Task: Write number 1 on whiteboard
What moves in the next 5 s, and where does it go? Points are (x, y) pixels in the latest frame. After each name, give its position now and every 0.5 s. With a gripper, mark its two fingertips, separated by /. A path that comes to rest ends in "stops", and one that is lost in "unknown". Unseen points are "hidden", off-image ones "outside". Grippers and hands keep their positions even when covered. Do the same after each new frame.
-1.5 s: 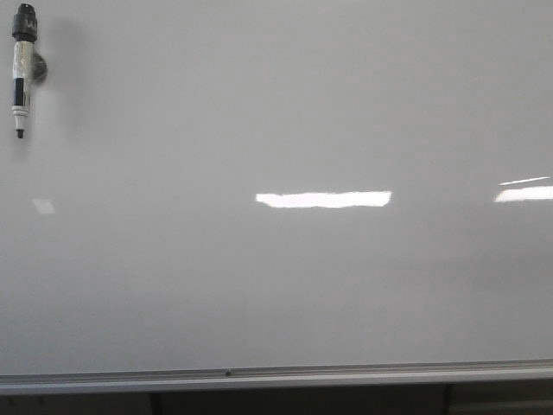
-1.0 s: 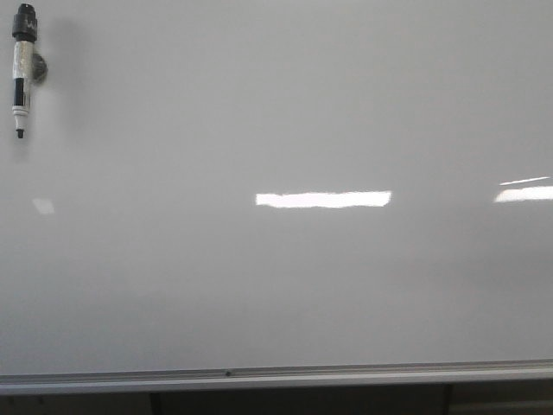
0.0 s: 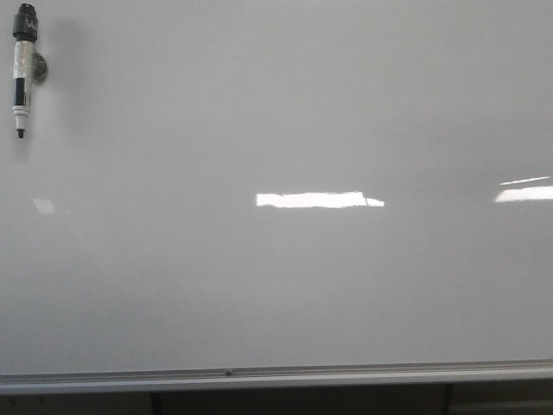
black and white whiteboard marker: (24, 69) (24, 69) (24, 69) (24, 69) (24, 69) (24, 69) (24, 69) (18, 74) (26, 2) (101, 7) (125, 9)
left gripper: outside outside outside outside outside (54, 54)/(55, 101) (60, 66)/(48, 110) (52, 75)/(30, 118) (19, 25)/(11, 41) (144, 22)/(116, 51) (166, 31)/(133, 61)

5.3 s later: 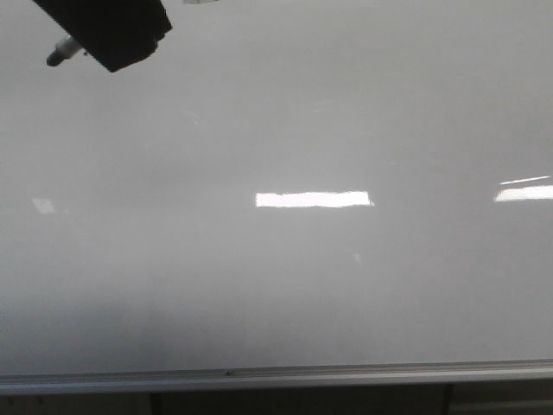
black and white whiteboard marker: (125, 9) (134, 9) hidden hidden hidden (551, 48) (548, 42) (547, 114) (523, 17) (436, 16) (436, 13)
left gripper: (166, 31)/(133, 61) (169, 29)/(138, 61) outside outside outside outside outside outside outside outside (397, 48)/(385, 73)

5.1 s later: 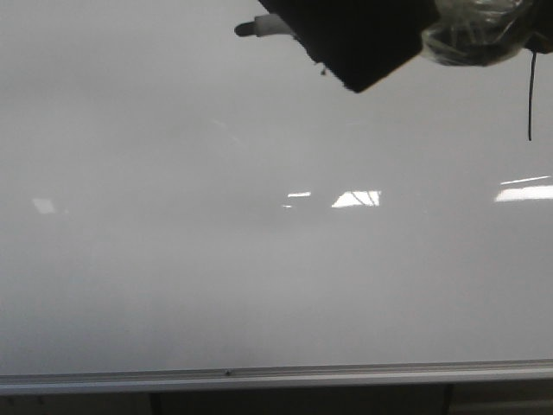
black and white whiteboard marker: (436, 13) (436, 13) (281, 1) hidden (1, 48) (0, 64) (1, 75) stops
left gripper: (397, 48)/(385, 73) (376, 67)/(380, 81) (208, 23)/(234, 19) outside (7, 59)/(0, 93) (21, 75)/(16, 106) outside outside outside outside outside

